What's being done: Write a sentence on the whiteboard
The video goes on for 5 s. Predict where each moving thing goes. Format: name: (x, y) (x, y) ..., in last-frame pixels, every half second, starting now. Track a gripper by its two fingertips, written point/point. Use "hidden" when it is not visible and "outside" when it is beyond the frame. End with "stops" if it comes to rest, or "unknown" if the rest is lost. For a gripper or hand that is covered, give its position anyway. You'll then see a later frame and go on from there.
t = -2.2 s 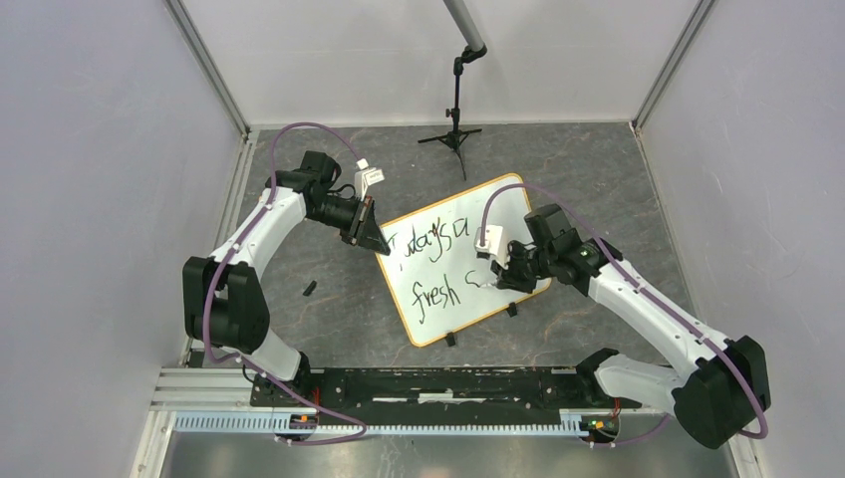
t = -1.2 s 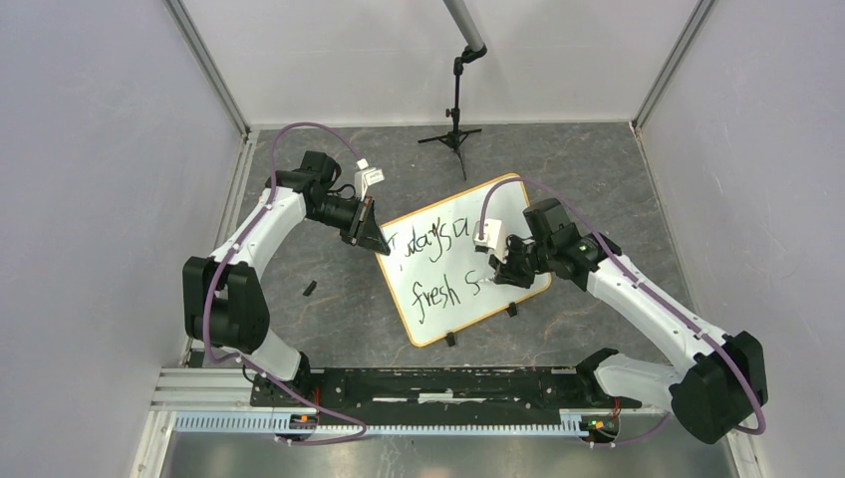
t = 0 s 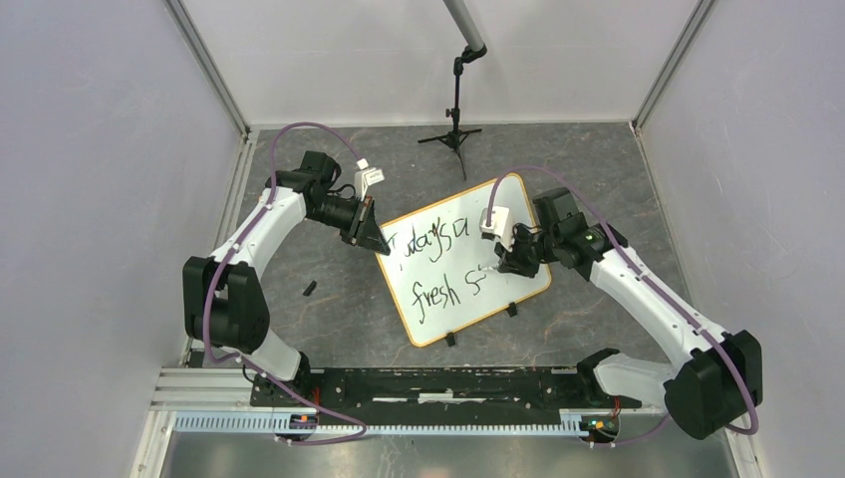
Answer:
white marker pen: (504, 268) (507, 270) (509, 273) (514, 269) (516, 268) (514, 269) (513, 271) (516, 273) stops
robot's right gripper: (499, 266)/(500, 263) (504, 282)/(505, 280) (507, 277)/(507, 275) (512, 267)/(513, 264) (513, 267)/(514, 264) (511, 267)/(512, 265) (509, 277)/(509, 274) (512, 276)/(513, 274) (512, 266)/(513, 264) (514, 275)/(515, 272) (518, 268)/(518, 266)

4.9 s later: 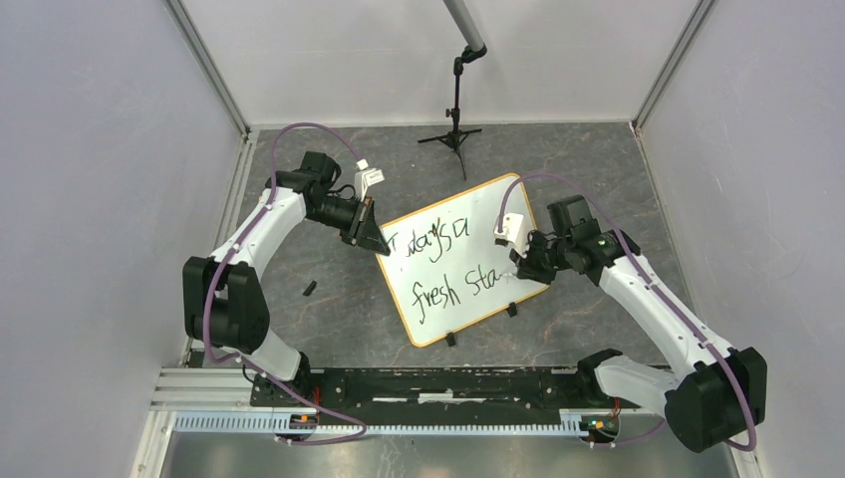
white marker pen: (523, 275) (522, 270) (525, 278) (527, 281) (526, 271) (528, 262) (528, 265) (531, 262) (534, 255) (532, 256) (535, 271)
robot's right gripper: (518, 273)/(519, 270) (515, 262)/(516, 260) (518, 264)/(519, 262) (522, 283)/(523, 281) (519, 269)/(520, 267) (523, 261)/(524, 258) (524, 263)/(524, 261) (530, 262)/(532, 260) (531, 257)/(531, 254) (528, 251)/(529, 249) (530, 272)/(530, 270)

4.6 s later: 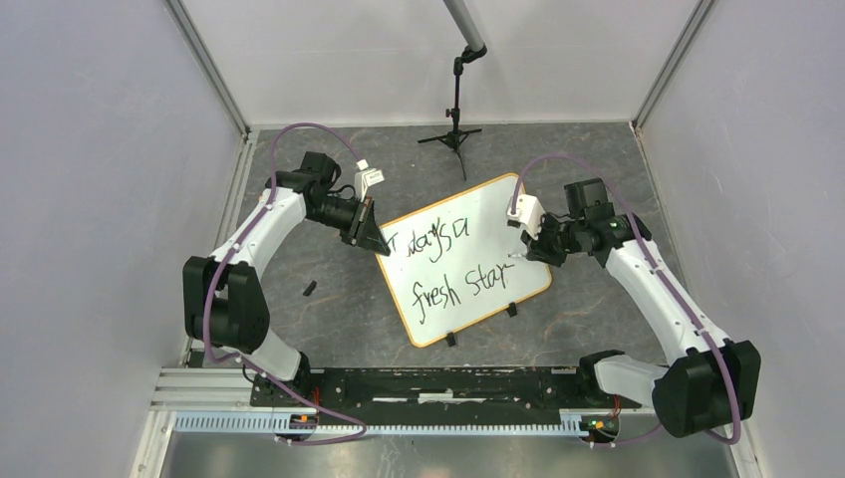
white marker pen: (532, 256) (536, 273) (541, 267) (543, 270) (543, 267) (534, 249) (518, 233) (513, 226) (512, 227) (510, 226) (504, 226)
robot's left gripper: (389, 252)/(390, 252) (389, 252)/(390, 252) (389, 252)/(390, 252) (389, 252)/(390, 252) (389, 252)/(390, 252) (380, 240)/(391, 248) (294, 237)/(314, 242) (291, 282)/(310, 288) (303, 287)/(313, 293) (309, 288)/(311, 289) (299, 232)/(302, 233)
robot's right gripper: (528, 254)/(528, 251) (531, 275)/(531, 273) (534, 262)/(535, 259) (539, 271)/(540, 268) (540, 272)/(541, 269) (530, 243)/(530, 241) (515, 229)/(516, 227) (510, 225)/(511, 222) (510, 226)/(511, 224) (510, 226)/(511, 224) (502, 223)/(503, 221)

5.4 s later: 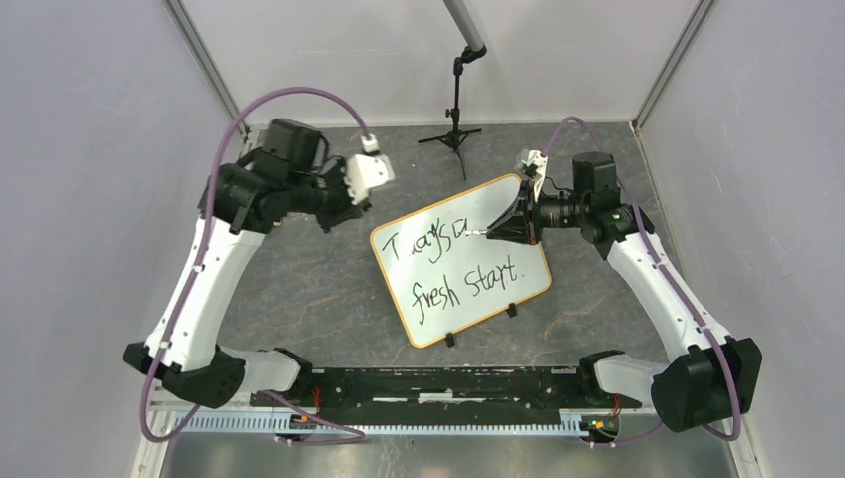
white marker pen: (491, 232) (473, 256) (466, 256) (471, 257) (469, 256) (461, 256) (457, 252) (459, 241) (452, 232) (450, 238) (449, 240)
robot's left gripper: (362, 209)/(363, 212) (406, 251)/(406, 254) (412, 256)/(412, 260) (418, 262)/(418, 265) (418, 262)/(418, 266) (425, 259)/(425, 262) (427, 258)/(427, 261) (408, 224)/(415, 245) (409, 234)/(417, 245) (423, 240)/(423, 242) (427, 246)/(426, 247)
robot's right gripper: (487, 231)/(488, 229) (469, 254)/(469, 252) (462, 254)/(462, 252) (460, 256)/(460, 254) (459, 256)/(459, 254) (455, 255)/(455, 253) (448, 255)/(448, 253) (455, 239)/(455, 237) (453, 229)/(453, 227) (448, 238)/(448, 235) (448, 239)/(448, 236)

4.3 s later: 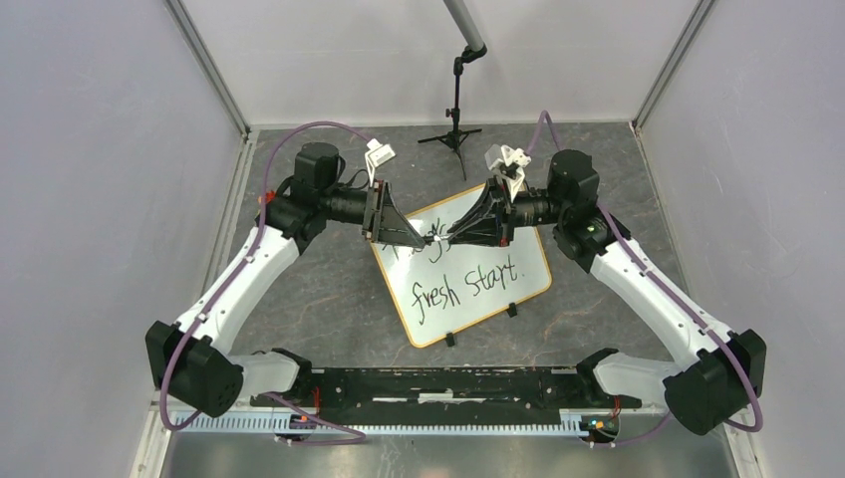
white marker pen: (450, 238) (449, 240) (448, 242) (448, 244) (447, 244) (442, 254) (429, 242) (412, 221) (384, 199) (333, 221) (308, 260)
black marker cap: (426, 239) (425, 242) (424, 244) (424, 248) (423, 248) (420, 257) (405, 250) (387, 236) (359, 221) (318, 243) (297, 280)
robot's left gripper: (423, 242)/(424, 244) (425, 242)/(424, 244) (428, 252)/(428, 252) (430, 256)/(430, 256) (407, 213)/(412, 226) (419, 239)/(424, 262) (429, 251)/(431, 263) (431, 258)/(431, 258) (368, 210)/(368, 210) (306, 246)/(306, 246) (302, 272)/(303, 272)
robot's right gripper: (449, 235)/(448, 233) (448, 238)/(448, 236) (446, 241)/(445, 239) (444, 245)/(443, 243) (446, 242)/(445, 240) (443, 252)/(443, 250) (440, 257)/(440, 255) (441, 255)/(441, 253) (474, 212)/(482, 186) (538, 211)/(558, 189) (550, 227)/(572, 206)

